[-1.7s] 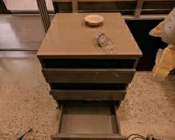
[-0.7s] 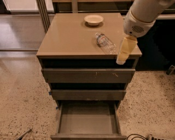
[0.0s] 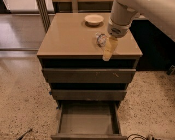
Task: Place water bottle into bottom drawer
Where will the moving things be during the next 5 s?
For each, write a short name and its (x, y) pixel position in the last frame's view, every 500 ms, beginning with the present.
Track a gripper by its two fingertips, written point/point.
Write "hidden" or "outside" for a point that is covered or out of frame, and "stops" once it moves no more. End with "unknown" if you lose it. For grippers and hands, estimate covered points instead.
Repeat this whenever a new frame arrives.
clear plastic water bottle: (106, 43) (106, 43) (106, 43) (106, 43) (104, 43) (102, 42) (100, 42) (99, 41) (99, 41) (105, 33) (106, 32)
robot gripper with yellow fingers: (106, 60)/(112, 26) (104, 59)/(113, 27) (96, 57)/(109, 30) (96, 58)/(108, 32) (96, 58)/(108, 34) (96, 58)/(108, 38) (98, 57)/(106, 43) (98, 57)/(106, 44) (98, 56)/(106, 44) (105, 49)/(112, 37) (105, 48)/(113, 37)

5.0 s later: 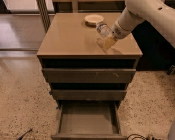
clear plastic water bottle: (106, 32) (106, 43) (105, 47) (105, 50) (106, 54) (111, 68) (111, 82) (108, 92) (108, 95) (105, 116) (102, 122)
robot gripper with yellow fingers: (105, 48)/(113, 37) (110, 58)/(117, 46) (112, 63)/(118, 49) (113, 65)/(119, 52) (114, 70)/(121, 55) (121, 85)/(127, 69) (120, 98)/(125, 83) (117, 108)/(122, 94) (117, 112)/(122, 97) (112, 133)/(117, 120) (108, 139)/(113, 126)

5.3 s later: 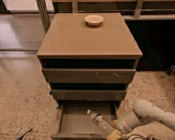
clear plastic water bottle: (101, 122) (97, 121) (94, 120) (93, 120) (93, 120) (91, 119) (89, 114) (88, 114) (86, 114) (84, 115) (84, 115)
robot gripper with yellow fingers: (108, 139)/(113, 126) (104, 136)/(108, 124) (101, 135)/(105, 123) (99, 134)/(104, 123) (97, 134)/(102, 124) (95, 133)/(100, 123) (92, 128)/(97, 118) (91, 128)/(96, 118) (89, 127)/(93, 119) (87, 127)/(91, 119) (87, 127)/(91, 119)

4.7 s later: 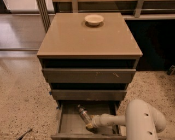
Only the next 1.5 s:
clear plastic water bottle: (84, 115) (84, 115) (81, 120) (78, 125)
robot gripper with yellow fingers: (87, 127)/(91, 119) (87, 127)/(92, 119) (86, 129)/(93, 116) (86, 132)/(94, 113)

